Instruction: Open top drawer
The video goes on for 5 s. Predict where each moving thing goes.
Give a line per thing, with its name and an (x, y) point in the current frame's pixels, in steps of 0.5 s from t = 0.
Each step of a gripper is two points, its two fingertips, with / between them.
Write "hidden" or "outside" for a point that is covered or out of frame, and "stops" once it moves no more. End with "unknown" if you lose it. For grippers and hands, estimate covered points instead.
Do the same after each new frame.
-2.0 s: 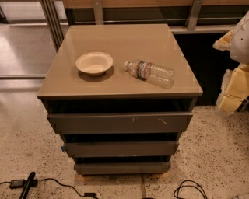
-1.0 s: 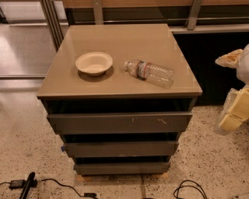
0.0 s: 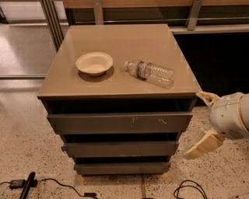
robot gripper: (196, 94)/(184, 157) (181, 95)/(170, 154) (172, 95)/(159, 151) (168, 96)/(155, 150) (168, 98)/(154, 151) (168, 107)/(157, 158) (168, 117)/(159, 165) (166, 115)/(158, 163) (163, 113)/(156, 160) (163, 109)/(157, 157) (161, 107)/(156, 155)

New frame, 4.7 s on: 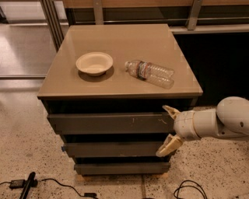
gray drawer: (120, 119) (120, 119) (120, 119) (120, 119) (120, 119) (120, 120) (119, 121) (119, 122) (119, 124) stops
robot gripper: (163, 107)/(158, 155) (160, 107)/(156, 156) (154, 103)/(150, 151) (152, 103)/(148, 148) (150, 106)/(146, 139) (149, 110)/(145, 130) (147, 114)/(146, 125) (147, 116)/(146, 127) (147, 120)/(145, 130) stops

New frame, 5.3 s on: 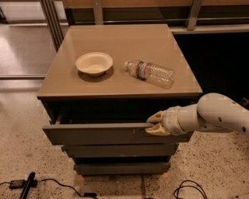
gray drawer: (119, 125) (119, 125) (119, 125) (119, 126) (119, 130) (118, 131) (118, 133) stops
robot gripper: (147, 121)/(146, 130) (148, 114)/(145, 135) (149, 112)/(144, 137) (148, 123)/(147, 132) (153, 131)/(152, 139) (153, 133)/(151, 142) (154, 136)/(153, 145) (156, 133)/(154, 149) (162, 125)/(156, 164) (168, 129)/(158, 168) (168, 134)/(160, 158)

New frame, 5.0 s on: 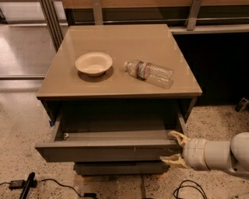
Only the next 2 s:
gray drawer: (118, 134) (117, 137) (117, 138) (116, 140) (117, 140)
robot gripper: (168, 134)/(160, 158) (167, 142)/(163, 155) (167, 145)/(163, 157) (167, 149)/(164, 160) (168, 149)/(164, 161)

